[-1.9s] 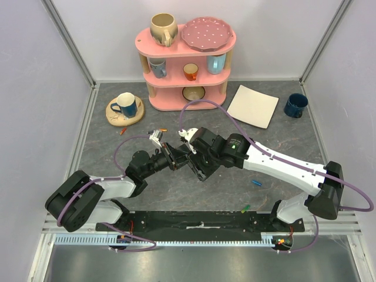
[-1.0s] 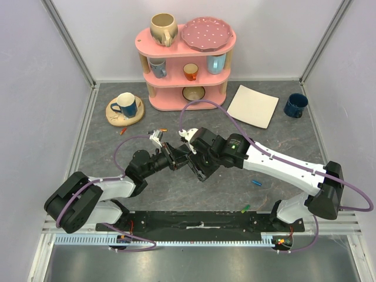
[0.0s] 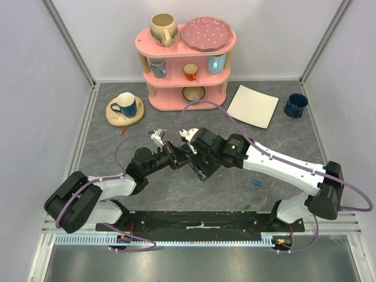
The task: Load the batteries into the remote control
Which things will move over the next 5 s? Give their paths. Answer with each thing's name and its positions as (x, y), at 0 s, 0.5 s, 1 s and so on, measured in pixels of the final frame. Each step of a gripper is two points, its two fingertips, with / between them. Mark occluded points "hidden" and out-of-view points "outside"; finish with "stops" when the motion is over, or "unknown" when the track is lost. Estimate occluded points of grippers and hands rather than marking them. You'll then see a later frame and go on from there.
black battery cover: (203, 174) (203, 176) (205, 177) (205, 176) (206, 176) (208, 175) (210, 173) (228, 146) (265, 95) (271, 82) (272, 80)
robot's right gripper: (199, 175)/(204, 170) (200, 176)/(205, 171) (201, 177)/(206, 172) (202, 175)/(207, 170) (203, 175)/(208, 171) (205, 174)/(211, 169) (206, 174)/(211, 168) (208, 168)/(212, 163) (212, 161)/(216, 158) (221, 149)/(228, 146) (239, 120)/(250, 120)

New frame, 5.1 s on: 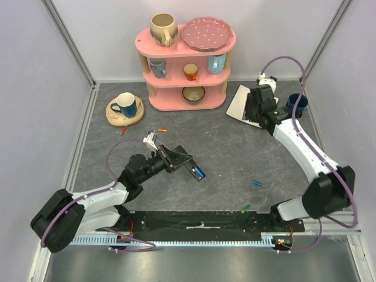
black remote control: (190, 163) (178, 157) (174, 154) stops
robot's left gripper: (191, 157)/(192, 156) (179, 150)/(179, 149) (176, 148)/(176, 147) stops
robot's right gripper: (247, 114)/(257, 116) (262, 85)/(271, 89) (264, 78)/(272, 83) (272, 80)/(279, 86) (277, 79)/(283, 86) (275, 80)/(280, 85) (274, 82)/(277, 84) (272, 80)/(275, 83) (273, 80)/(275, 82) (274, 82)/(274, 82) (274, 87)/(274, 87)

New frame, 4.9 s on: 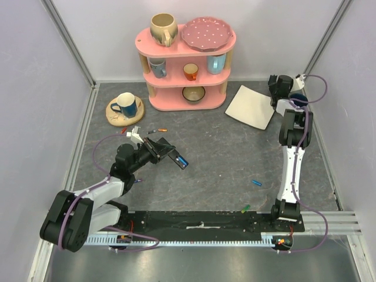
black remote control: (173, 153) (172, 153) (170, 152) (168, 155) (167, 162) (166, 164) (166, 165) (168, 166) stops
black battery cover: (273, 80) (268, 84) (247, 97) (236, 103) hidden hidden hidden hidden (231, 166) stops
robot's left gripper: (174, 147)/(174, 147) (173, 146)/(174, 146) (172, 144)/(172, 143) (169, 150)/(169, 150) (167, 156)/(167, 155) (167, 158)/(167, 157) (166, 158)/(167, 157) (167, 158)/(168, 158) (171, 160)/(172, 159) stops
robot's right gripper: (274, 85)/(274, 85) (273, 86)/(273, 86) (264, 79)/(264, 79) (249, 132)/(249, 132) (239, 151)/(239, 151) (234, 160)/(234, 160) (227, 170)/(232, 165) (223, 156)/(237, 152) (221, 163)/(235, 161) (223, 166)/(235, 163) (224, 165)/(235, 162)

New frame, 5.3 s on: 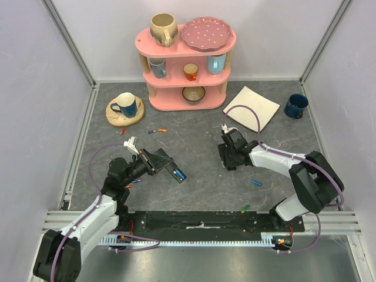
black remote control: (170, 166) (170, 166) (171, 166) (171, 165) (173, 164) (179, 164) (185, 163) (187, 161) stops
black battery cover: (231, 166) (231, 166) (231, 166) (232, 169) (231, 169) (218, 161) (207, 168) (200, 173) (197, 172) stops
robot's left gripper: (172, 159)/(172, 158) (172, 159)/(172, 158) (173, 159)/(173, 159) (173, 159)/(173, 158) (174, 158)/(174, 157) (183, 158)/(183, 157) (188, 155)/(188, 154) stops
robot's right gripper: (224, 165)/(235, 163) (224, 165)/(236, 163) (225, 165)/(236, 164) (227, 166)/(233, 165) (230, 167)/(236, 165) (215, 160)/(221, 156) (204, 169)/(210, 164) (198, 174)/(203, 168) (195, 172)/(200, 167) stops

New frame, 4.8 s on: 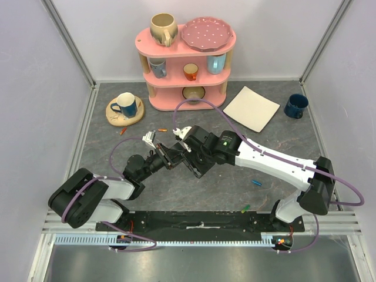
black remote control: (188, 160) (188, 161) (189, 162) (189, 162) (190, 164) (192, 165) (193, 164) (193, 164) (194, 164) (191, 162) (180, 155)
black battery cover: (197, 172) (197, 172) (198, 173) (198, 174) (199, 175) (201, 176) (201, 175) (202, 175) (202, 176) (199, 174) (186, 166)
robot's left gripper: (190, 153)/(190, 152) (190, 154)/(190, 153) (190, 155)/(191, 154) (191, 155)/(192, 154) (193, 157)/(193, 156) (195, 159)/(196, 158) (195, 157)/(196, 157) (196, 157)/(196, 157) (196, 158)/(197, 158) (192, 155)/(192, 155) (185, 137)/(187, 137)
robot's right gripper: (195, 172)/(200, 167) (195, 172)/(201, 167) (195, 173)/(201, 168) (196, 174)/(201, 169) (197, 175)/(202, 170) (199, 176)/(204, 171) (199, 173)/(204, 169) (200, 171)/(204, 168) (200, 169)/(204, 166) (202, 157)/(212, 150) (221, 153)/(233, 147)

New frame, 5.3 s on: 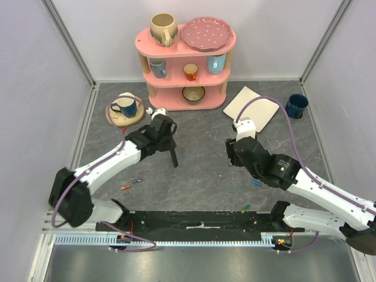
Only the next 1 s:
black remote control: (172, 150) (177, 152) (183, 156)
robot's left gripper: (172, 144)/(174, 144) (178, 148)/(180, 149) (182, 151)/(185, 152)
robot's right gripper: (228, 152)/(242, 148) (231, 153)/(245, 149) (235, 153)/(250, 149)

